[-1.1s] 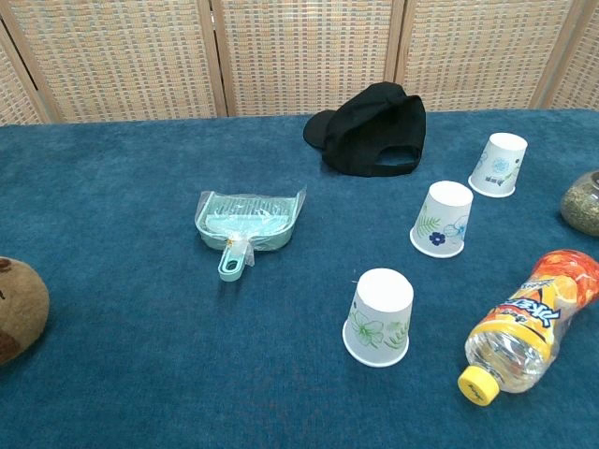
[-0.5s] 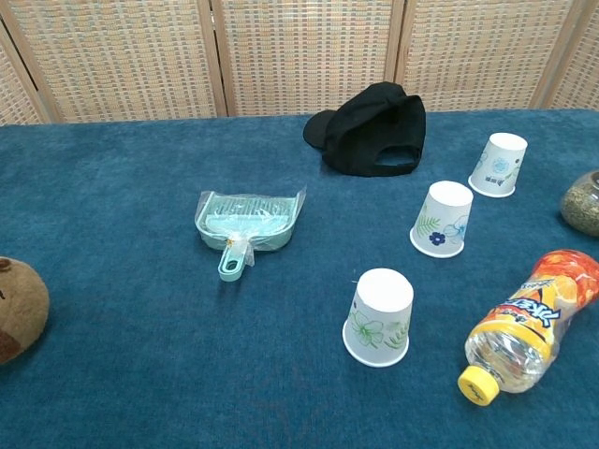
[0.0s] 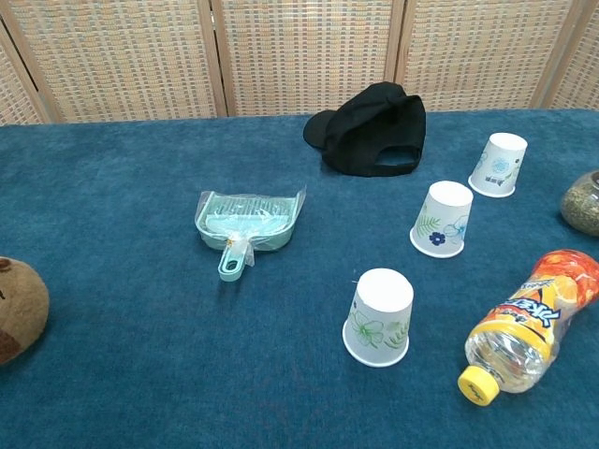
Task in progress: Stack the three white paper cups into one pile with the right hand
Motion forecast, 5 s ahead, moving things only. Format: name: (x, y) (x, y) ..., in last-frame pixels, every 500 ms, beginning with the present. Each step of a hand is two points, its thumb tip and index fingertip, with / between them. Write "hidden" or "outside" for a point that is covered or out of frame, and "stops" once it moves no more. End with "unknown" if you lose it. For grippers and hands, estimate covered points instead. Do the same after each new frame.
white paper cup with green flower print: (378, 318) (378, 318) (378, 318) (378, 318) (378, 318) (378, 318) (378, 318) (376, 317) (381, 283) (404, 197) (432, 157)
five-fingered robot hand: outside outside (594, 259)/(558, 175) (557, 315)/(478, 236) (472, 311)/(407, 239) (425, 311)/(366, 243) (407, 316)/(355, 253) (399, 321)/(360, 267) (403, 289)/(372, 239) (430, 202)/(401, 148) (454, 162)/(432, 111)

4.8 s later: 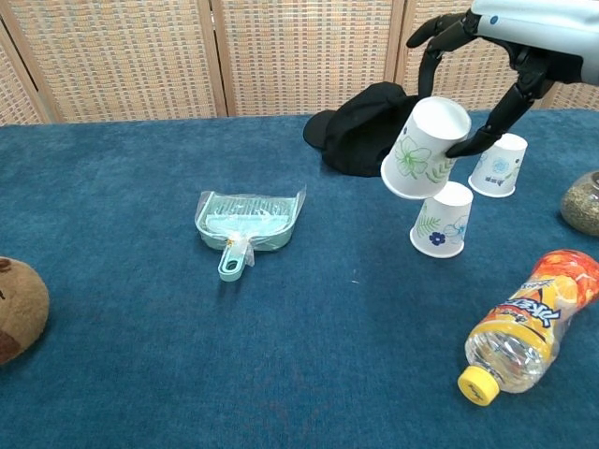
white paper cup with green flower print: (424, 149) (442, 167) (450, 190) (444, 210) stops
white paper cup with light blue flower print: (498, 166) (498, 166) (498, 166) (498, 166) (498, 166) (498, 166) (497, 166) (500, 168) (491, 141) (482, 100) (483, 121)
five-fingered robot hand: (448, 154)/(424, 99) (461, 172)/(441, 124) (476, 186)/(453, 141) (490, 172)/(459, 121) (503, 140)/(474, 89) (512, 138)/(489, 91) (512, 156)/(492, 120) (513, 168)/(498, 137) (506, 141)/(493, 108) (501, 103)/(486, 63) (506, 125)/(484, 82)

